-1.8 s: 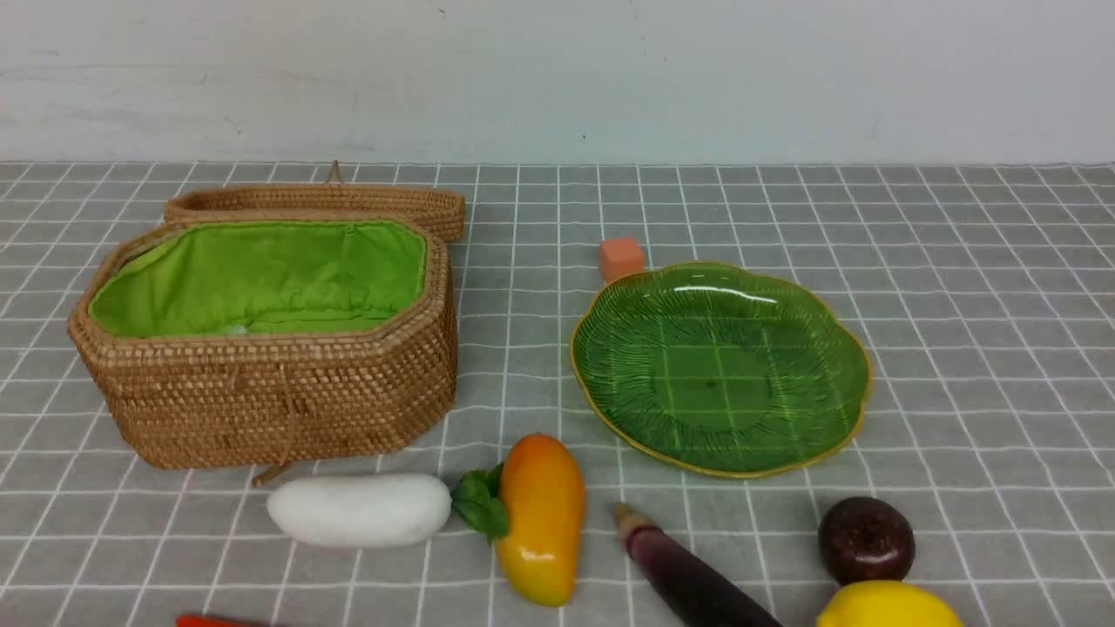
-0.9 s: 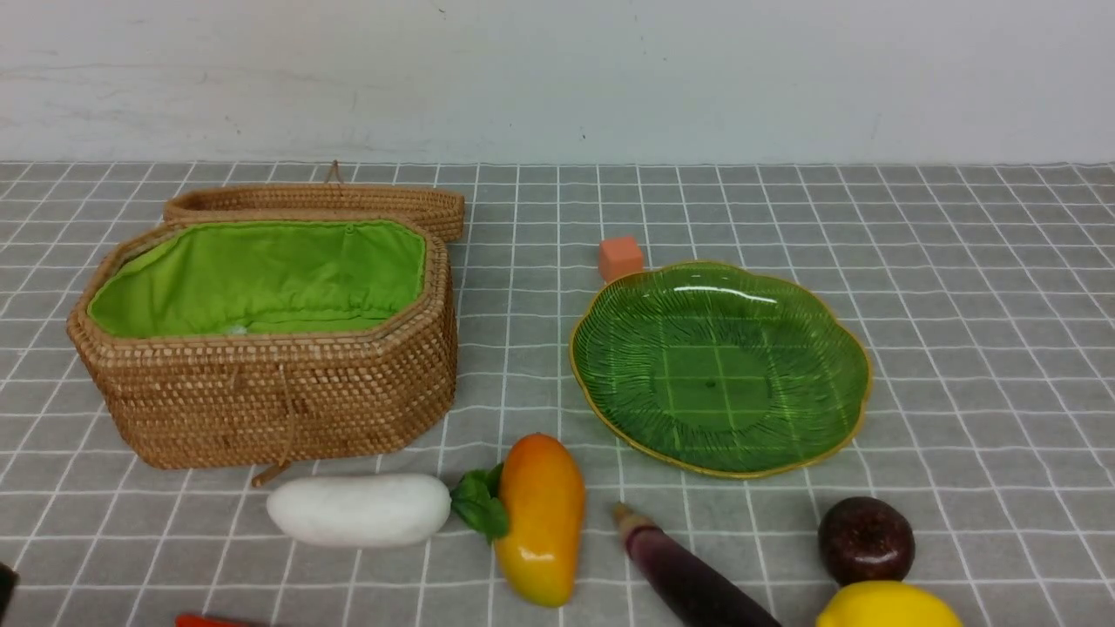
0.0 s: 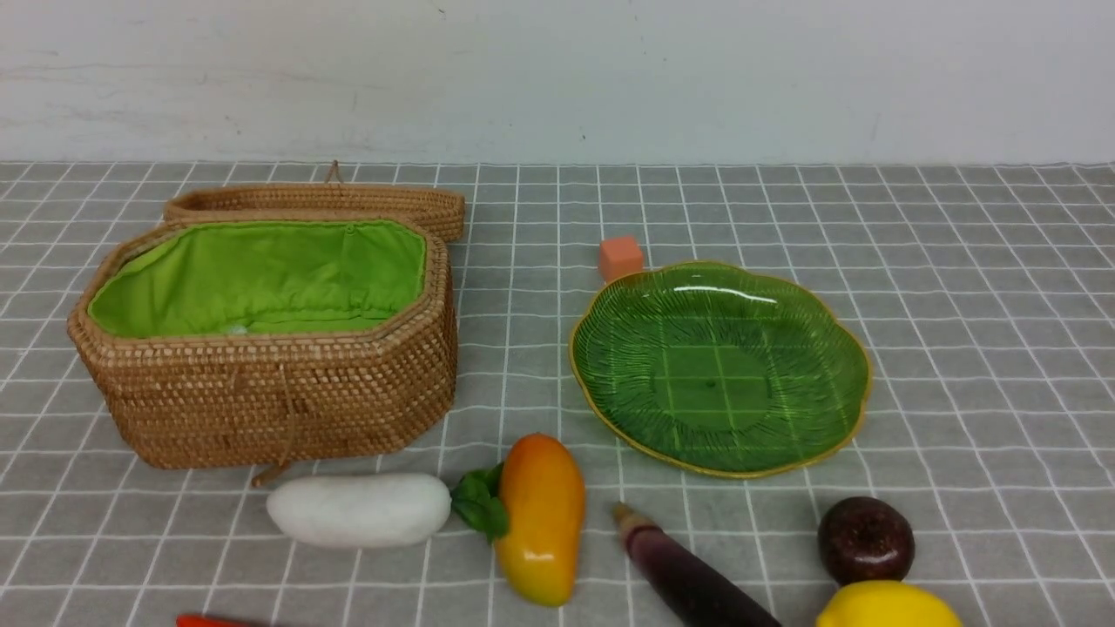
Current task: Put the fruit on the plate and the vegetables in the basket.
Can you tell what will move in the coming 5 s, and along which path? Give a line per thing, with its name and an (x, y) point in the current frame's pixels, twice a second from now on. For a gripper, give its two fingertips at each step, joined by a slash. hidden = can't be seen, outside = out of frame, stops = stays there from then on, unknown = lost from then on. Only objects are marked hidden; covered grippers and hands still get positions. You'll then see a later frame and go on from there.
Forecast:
orange carrot: (235, 625) (235, 625) (235, 625) (235, 625) (256, 624) (246, 408) (241, 230) (272, 336) stops
white radish with leaves: (373, 509) (373, 509) (373, 509) (373, 509) (373, 509) (373, 509) (373, 509) (373, 509) (373, 509) (367, 506) (351, 500)
robot's left gripper: outside outside outside/(174, 587) outside/(255, 595) outside (270, 468)/(301, 432) (198, 243)/(217, 191) (229, 266)/(279, 198) (380, 397)/(384, 480) (399, 465)/(396, 536) (386, 506)/(389, 568)

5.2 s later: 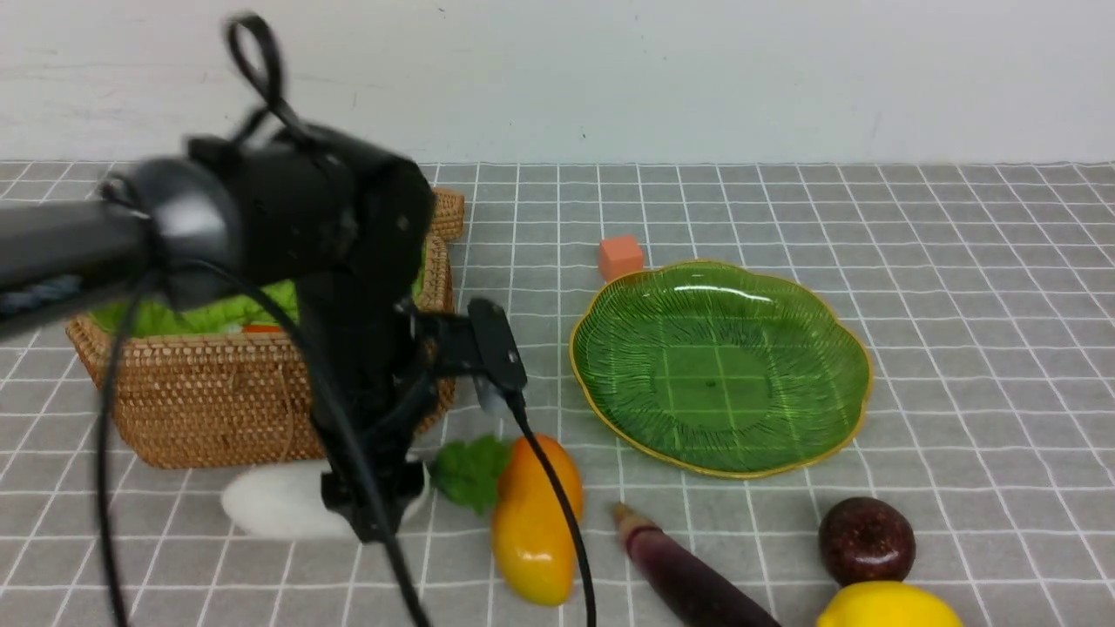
white radish with leaves: (343, 496) (206, 167) hidden hidden hidden hidden hidden hidden hidden hidden hidden
robot's left gripper: (371, 465)/(378, 530) (228, 130)/(265, 205) (287, 236)/(330, 315) outside/(22, 64) outside outside outside outside stops

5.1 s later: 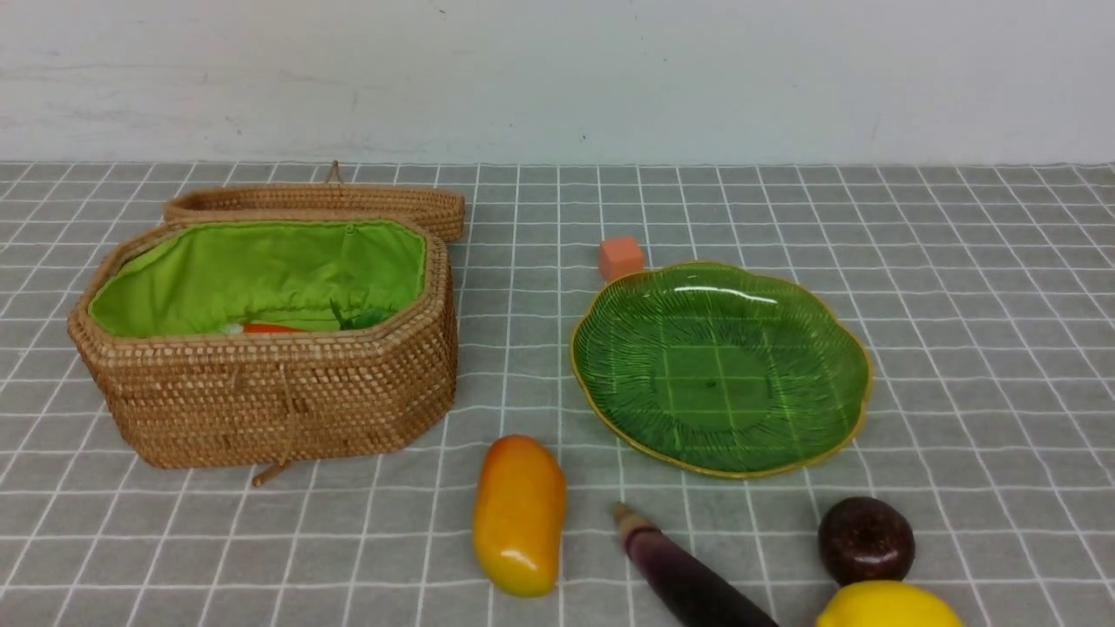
purple eggplant: (700, 587) (700, 587) (700, 587) (621, 430) (388, 212) (298, 241) (317, 312) stops
orange mango: (519, 516) (519, 516) (519, 516) (519, 516) (519, 516) (519, 516) (518, 507) (517, 492) (516, 477) (610, 374) (675, 320)
robot's right gripper: outside (990, 380)/(1030, 376) (674, 597)/(725, 556) (648, 579)/(687, 546) (288, 127)/(339, 101) (249, 236)/(330, 188) (439, 260)/(522, 232) (474, 524)/(561, 520) (474, 516)/(552, 507) (628, 310)/(703, 314) (626, 359)/(697, 365)

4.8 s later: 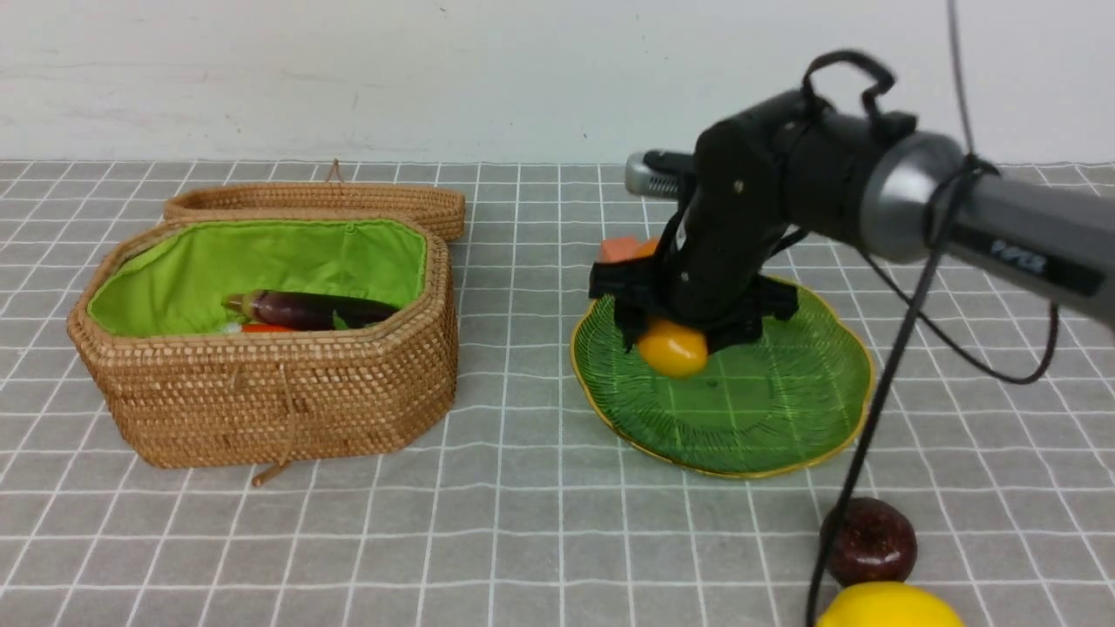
orange mango: (667, 312) (687, 333) (702, 359) (666, 347) (663, 346) (687, 352) stops
dark purple round fruit: (866, 542) (866, 542) (866, 542) (860, 543) (817, 411) (784, 338) (774, 335) (769, 346) (765, 354) stops
yellow lemon: (889, 622) (889, 622) (889, 622) (889, 622) (889, 622) (889, 622) (889, 622) (889, 622) (883, 619) (813, 510) (754, 413)
robot's right gripper: (632, 338)/(699, 345) (650, 373)/(738, 375) (792, 446)/(892, 442) (815, 536)/(893, 534) (784, 433)/(861, 428) (755, 294)/(819, 308) (761, 307)/(845, 326) (883, 435)/(958, 400) outside/(907, 580) (852, 619)/(863, 538) (727, 386)/(772, 346)

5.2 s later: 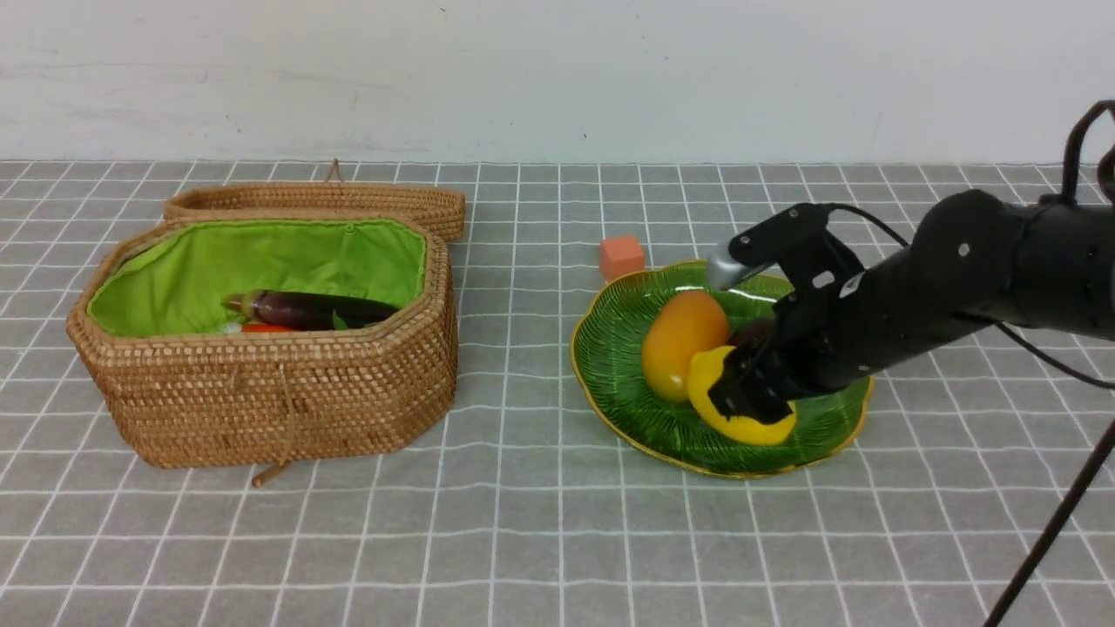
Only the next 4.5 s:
orange mango: (685, 345) (667, 338) (660, 345) stops
yellow lemon: (740, 395) (748, 404) (734, 420) (741, 419) stops
robot's right gripper: (718, 403)/(766, 370) (771, 409)/(825, 374) (1065, 527)/(1065, 527) outside outside outside stops

